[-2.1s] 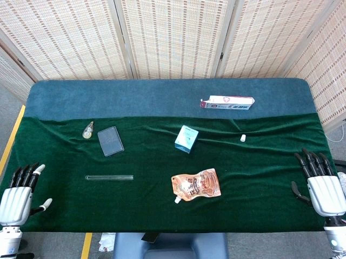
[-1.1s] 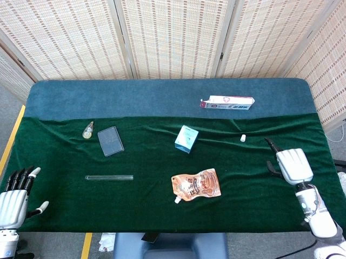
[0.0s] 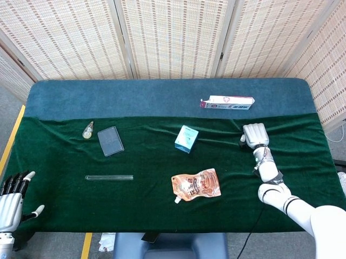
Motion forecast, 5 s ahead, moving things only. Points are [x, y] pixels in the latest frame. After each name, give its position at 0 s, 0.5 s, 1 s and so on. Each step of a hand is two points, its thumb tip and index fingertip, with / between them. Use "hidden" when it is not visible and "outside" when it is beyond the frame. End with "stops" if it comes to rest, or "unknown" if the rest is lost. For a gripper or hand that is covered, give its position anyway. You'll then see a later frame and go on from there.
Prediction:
small white stopper: [243, 138] [243, 139] [244, 139] [244, 139] [243, 139] [246, 146] [253, 160] [251, 162] [249, 162] [251, 161] [254, 161]
right robot hand: [241, 144]/[243, 133] [243, 144]/[245, 134] [243, 144]/[245, 134] [242, 144]/[244, 134] [241, 143]/[244, 134] [245, 150]/[247, 141] [252, 165]/[254, 155] [252, 170]/[252, 159] [251, 175]/[249, 161] [249, 174]/[247, 160] [254, 172]/[252, 159]

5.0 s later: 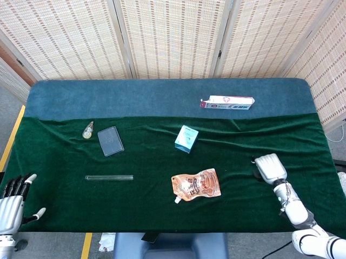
left robot hand: [45, 209]/[36, 175] [45, 208]/[36, 174] [45, 208]/[36, 174] [42, 208]/[33, 174] [41, 208]/[32, 174] [47, 206]/[38, 172] [46, 207]/[37, 172] [45, 207]/[36, 173] [50, 202]/[44, 169] [63, 186]/[64, 159] [85, 181]/[88, 160]
right robot hand: [254, 172]/[252, 159] [256, 168]/[255, 156] [259, 163]/[258, 151] [259, 160]/[259, 148] [254, 161]/[255, 151] [254, 161]/[255, 152] [254, 161]/[255, 152] [253, 161]/[255, 152] [252, 161]/[254, 152] [252, 163]/[254, 154] [257, 166]/[261, 157]

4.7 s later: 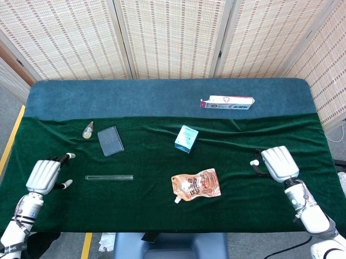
small white stopper: [255, 163] [261, 163] [263, 165] [265, 165] [264, 165] [254, 165] [223, 169] [189, 174] [173, 177] [169, 179] [168, 180]
clear glass test tube: [109, 178] [109, 178] [109, 178] [109, 178] [109, 177] [111, 175] [117, 172] [130, 173] [139, 178] [142, 181] [143, 182]
left robot hand: [71, 181]/[74, 156] [94, 181]/[98, 162] [106, 184]/[109, 169] [112, 183]/[114, 173] [112, 181]/[114, 173] [114, 179]/[115, 172] [121, 176]/[122, 169] [134, 177]/[136, 169] [144, 182]/[146, 174] [147, 185]/[149, 178] [147, 186]/[150, 178]
right robot hand: [254, 166]/[257, 156] [260, 166]/[263, 158] [262, 167]/[266, 159] [264, 168]/[267, 159] [263, 168]/[266, 159] [253, 168]/[256, 159] [224, 172]/[224, 162] [190, 178]/[188, 167] [174, 181]/[172, 171] [170, 183]/[168, 172] [169, 184]/[166, 173]

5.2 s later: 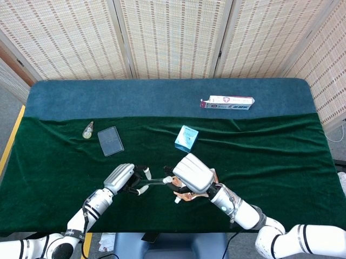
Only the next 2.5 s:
small white stopper: [168, 180] [164, 178] [163, 178] [152, 178] [142, 178] [139, 178]
clear glass test tube: [143, 182] [143, 184] [141, 183] [132, 180] [121, 173] [118, 170]
left robot hand: [148, 187]/[150, 179] [149, 187]/[151, 179] [149, 186]/[150, 179] [143, 184]/[145, 177] [130, 179]/[131, 172] [123, 177]/[125, 170]
right robot hand: [168, 184]/[166, 174] [165, 182]/[162, 172] [164, 182]/[161, 172] [167, 177]/[156, 159] [198, 162]/[185, 136] [218, 157]/[209, 130]

